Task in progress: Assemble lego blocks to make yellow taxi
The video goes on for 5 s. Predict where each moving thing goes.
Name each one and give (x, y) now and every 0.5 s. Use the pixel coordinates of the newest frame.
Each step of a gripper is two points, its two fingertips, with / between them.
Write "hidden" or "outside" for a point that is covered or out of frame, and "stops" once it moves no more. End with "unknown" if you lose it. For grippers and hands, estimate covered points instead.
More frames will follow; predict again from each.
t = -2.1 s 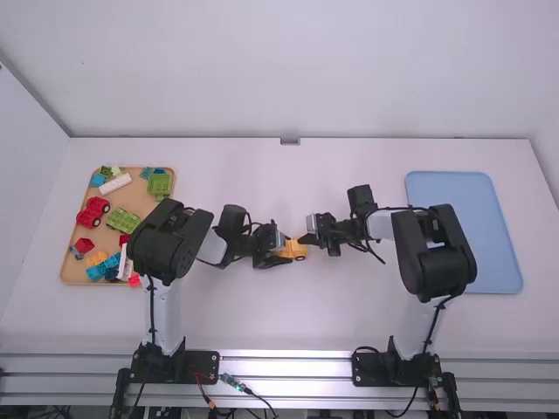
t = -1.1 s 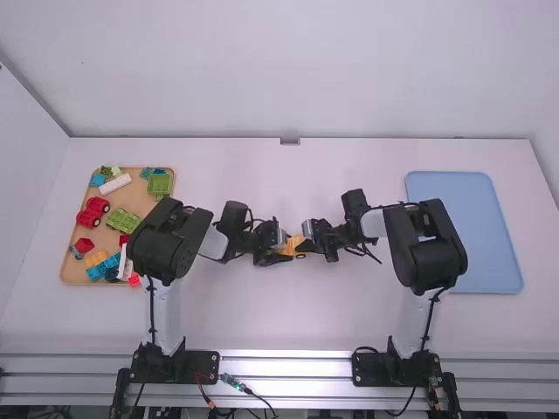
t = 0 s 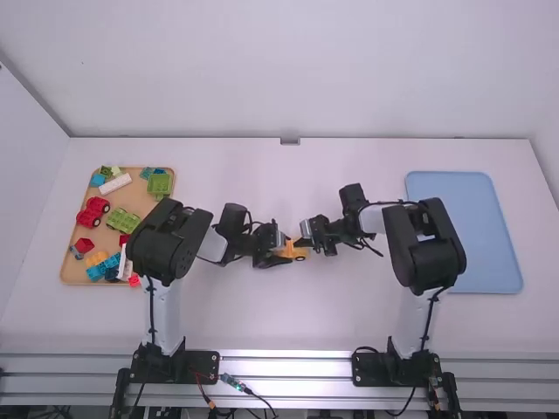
robot's left gripper: (290, 242)/(291, 260) (291, 241)/(291, 259) (291, 241)/(291, 259) (290, 237)/(292, 256) (291, 238)/(292, 256) (290, 240)/(291, 260) (275, 232)/(281, 265) (208, 219)/(233, 242) (142, 210)/(177, 211) (138, 193)/(169, 204) (145, 195)/(165, 218)
robot's right gripper: (294, 245)/(294, 245) (292, 245)/(292, 245) (296, 245)/(296, 245) (306, 260)/(306, 260) (329, 221)/(329, 216) (320, 217)/(325, 183) (304, 223)/(313, 192) (302, 210)/(317, 181) (305, 207)/(322, 180) (318, 202)/(338, 177) (323, 201)/(342, 177)

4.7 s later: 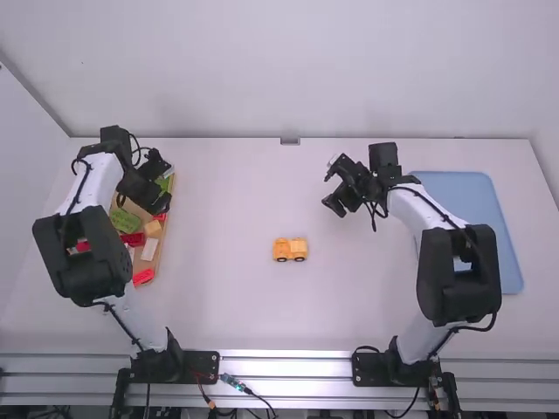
yellow roof block: (153, 228) (153, 228) (153, 228) (153, 228) (153, 228) (153, 227) (153, 227) (152, 226) (152, 224) (151, 219) (179, 203)
robot's left gripper: (141, 191)/(167, 209) (147, 201)/(163, 226) (137, 209)/(153, 233) (147, 208)/(161, 233) (147, 219)/(159, 238) (145, 217)/(157, 233) (149, 221)/(159, 234) (149, 222)/(156, 231) (147, 217)/(154, 225) (145, 216)/(149, 221) (165, 194)/(169, 199)

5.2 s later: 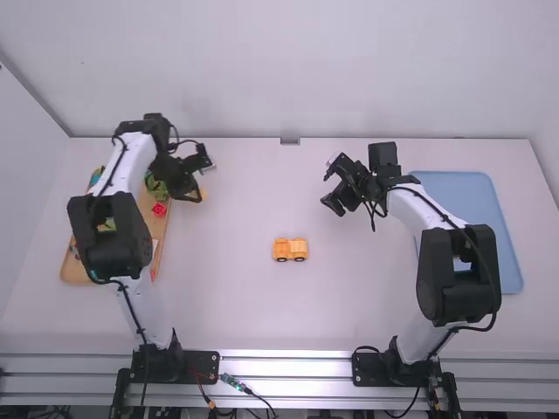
yellow roof block: (198, 194) (263, 216) (257, 221) (258, 213) (258, 222) (258, 230) (257, 238) (256, 246) (254, 246) (254, 250) (254, 251)
robot's left gripper: (195, 192)/(198, 198) (261, 213)/(262, 220) (257, 217)/(257, 224) (254, 207)/(255, 214) (254, 215)/(254, 223) (259, 241)/(258, 248) (254, 241)/(254, 249) (257, 241)/(257, 249) (254, 241)/(254, 249) (254, 246)/(254, 255) (249, 238)/(250, 270)

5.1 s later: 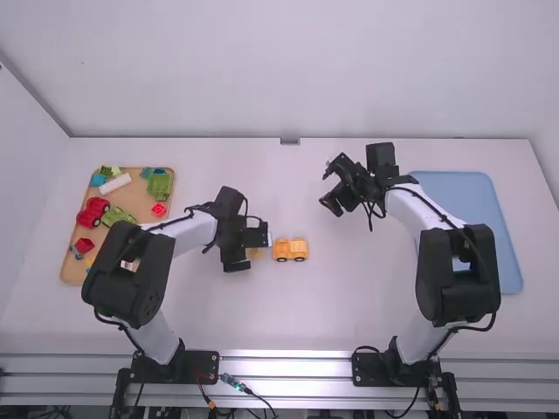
robot's left gripper: (245, 236)/(248, 268) (224, 229)/(235, 260) (241, 230)/(241, 262) (243, 218)/(243, 252) (246, 219)/(246, 254) (247, 230)/(247, 264) (248, 229)/(248, 264) (252, 229)/(250, 264) (254, 228)/(253, 262) (255, 232)/(254, 265) (263, 235)/(261, 266)
robot's right gripper: (321, 200)/(342, 177) (321, 200)/(342, 177) (320, 204)/(339, 180) (300, 229)/(309, 199) (293, 256)/(301, 223) (297, 266)/(303, 233) (291, 263)/(291, 229) (287, 265)/(288, 234) (286, 261)/(286, 230) (286, 261)/(288, 237) (286, 260)/(288, 237)

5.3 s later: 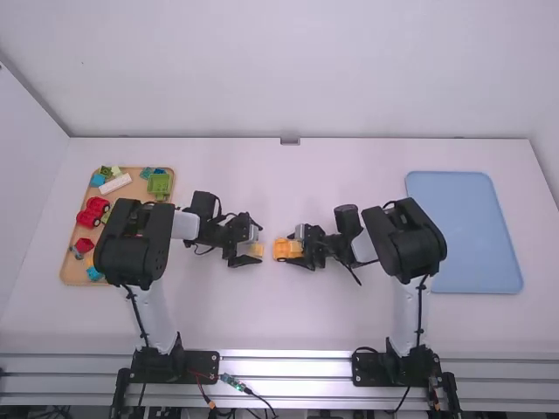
yellow roof block: (256, 251) (255, 249) (254, 247) (256, 245) (258, 242) (260, 239) (269, 245) (274, 247) stops
robot's left gripper: (263, 230)/(262, 260) (261, 235)/(262, 257) (258, 237)/(259, 255) (257, 240)/(258, 250) (258, 241)/(258, 249) (264, 234)/(264, 243) (277, 240)/(277, 250) (278, 239)/(278, 248) (284, 244)/(284, 254) stops

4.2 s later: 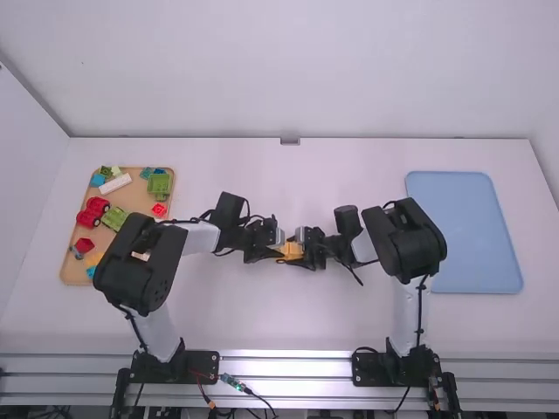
robot's left gripper: (284, 244)/(284, 254) (283, 244)/(283, 253) (283, 244)/(283, 253) (283, 244)/(283, 254) (282, 246)/(282, 255) (283, 244)/(283, 254) (283, 244)/(283, 254) (283, 239)/(284, 259) (284, 234)/(285, 266) (283, 237)/(281, 269) (268, 241)/(268, 241)

